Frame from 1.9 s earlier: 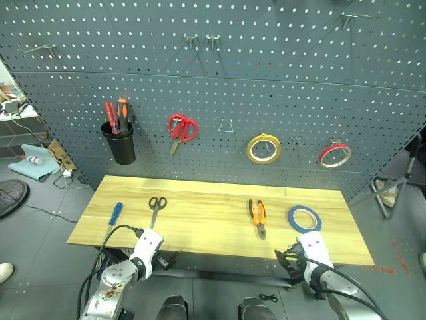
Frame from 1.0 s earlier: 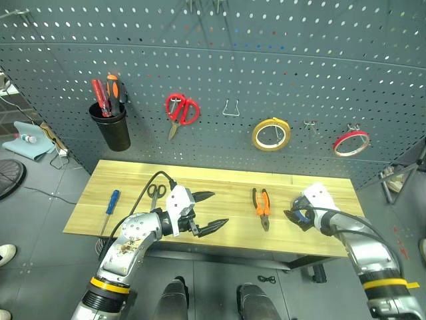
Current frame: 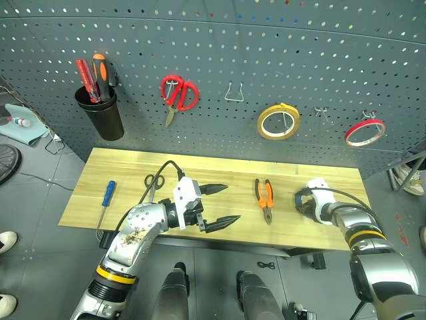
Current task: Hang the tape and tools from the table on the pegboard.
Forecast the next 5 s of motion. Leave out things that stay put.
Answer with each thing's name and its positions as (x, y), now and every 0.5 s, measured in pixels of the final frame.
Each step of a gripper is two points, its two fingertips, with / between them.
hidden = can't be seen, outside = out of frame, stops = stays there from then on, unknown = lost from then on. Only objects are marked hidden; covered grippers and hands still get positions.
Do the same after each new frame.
blue tape roll: (311, 201) (326, 181) (334, 140) (326, 123) (318, 124) (321, 126) (324, 126) (333, 121) (341, 116) (349, 112) (350, 114)
orange-handled pliers: (265, 201) (265, 200) (267, 200) (267, 201) (264, 199) (266, 200) (268, 199) (262, 166) (251, 113) (240, 60) (248, 35)
black-handled scissors: (153, 188) (154, 188) hidden hidden (152, 189) (155, 188) (156, 185) (156, 182) (157, 180) stops
blue-handled screwdriver: (106, 202) (107, 202) (109, 201) (109, 201) (107, 202) (108, 201) (109, 198) (109, 194) (109, 191) (109, 189) hidden
left gripper: (228, 187)/(241, 216) (235, 168)/(250, 196) (240, 151)/(257, 177) (240, 141)/(259, 165) (222, 160)/(238, 183) (203, 186)/(217, 209) (197, 195)/(211, 219) (190, 180)/(207, 202) (188, 161)/(207, 182) (186, 141)/(207, 162) (182, 112)/(207, 132)
right gripper: (296, 207)/(300, 199) (308, 195)/(313, 189) (312, 159)/(318, 154) (305, 143)/(323, 131) (287, 175)/(312, 157) (262, 187)/(272, 170) (260, 191)/(265, 173) (250, 165)/(266, 153) (236, 117)/(258, 96) (222, 69)/(250, 39) (227, 36)/(259, 11)

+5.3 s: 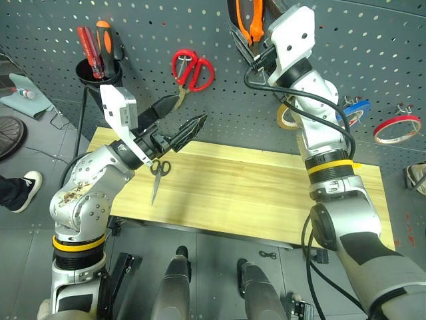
blue tape roll: (351, 115) (349, 116) (345, 115) (337, 113) (326, 114) (321, 116) (318, 118) (316, 119) (313, 121) (310, 124) (311, 124)
orange-handled pliers: (250, 25) (257, 53) (257, 61) (251, 60) (242, 60) (238, 63) (235, 66) (235, 67) (235, 71) (235, 75) (234, 77)
black-handled scissors: (158, 178) (160, 177) (158, 177) (155, 178) (151, 180) (150, 182) (148, 183) (160, 167) (175, 124) (171, 104) (172, 108)
blue-handled screwdriver: hidden hidden hidden hidden (102, 191) (101, 194) (100, 196) (101, 196) (102, 197) hidden (103, 200)
left gripper: (180, 95)/(207, 115) (180, 100)/(207, 119) (180, 111)/(206, 129) (170, 138)/(196, 149) (147, 180)/(173, 182) (143, 185)/(164, 186) (142, 185)/(155, 185) (156, 170)/(160, 171) (170, 134)/(175, 135) (166, 115)/(171, 117) (162, 121)/(176, 123)
right gripper: (228, 21)/(262, 0) (235, 48)/(271, 20) (247, 78)/(282, 48) (257, 124)/(284, 93) (241, 184)/(255, 155) (232, 194)/(244, 164) (228, 195)/(238, 164) (233, 185)/(247, 155) (237, 164)/(257, 132) (232, 148)/(253, 115) (231, 148)/(251, 115)

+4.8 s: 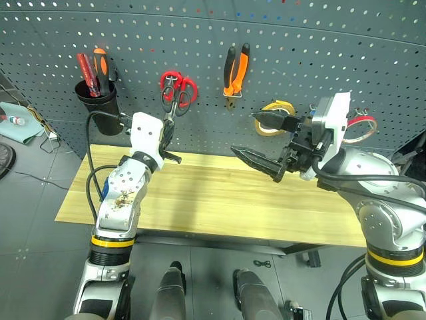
blue tape roll: (311, 124) (310, 125) (310, 125) (314, 124) (322, 118) (330, 112) (332, 110) (337, 111) (341, 114) (347, 118) (346, 118)
orange-handled pliers: (234, 77) (234, 78) (234, 79) (237, 75) (241, 64) (246, 54) (247, 49) (251, 49) (255, 59) (263, 61) (264, 61)
black-handled scissors: (173, 109) (171, 106) (171, 108) (172, 103) (174, 94) (175, 85) (173, 81) (175, 80) (180, 87) (190, 88) (190, 88)
blue-handled screwdriver: (102, 200) (103, 201) hidden (104, 198) (103, 193) (103, 188) (106, 186) (132, 151) (93, 35) hidden hidden
left gripper: (168, 120)/(173, 122) (153, 122)/(181, 123) (119, 155)/(147, 158) (92, 168)/(120, 169) (94, 172)/(119, 173) (95, 175)/(119, 177) (106, 177)/(113, 178) (130, 141)/(139, 143) (83, 19)/(97, 20) (75, 0)/(93, 0) (79, 17)/(121, 15)
right gripper: (230, 147)/(251, 114) (231, 150)/(252, 117) (217, 170)/(234, 137) (197, 185)/(209, 152) (200, 183)/(213, 150) (204, 181)/(217, 149) (204, 177)/(218, 147) (207, 149)/(226, 119) (194, 71)/(220, 41) (193, 36)/(224, 9) (205, 51)/(236, 25)

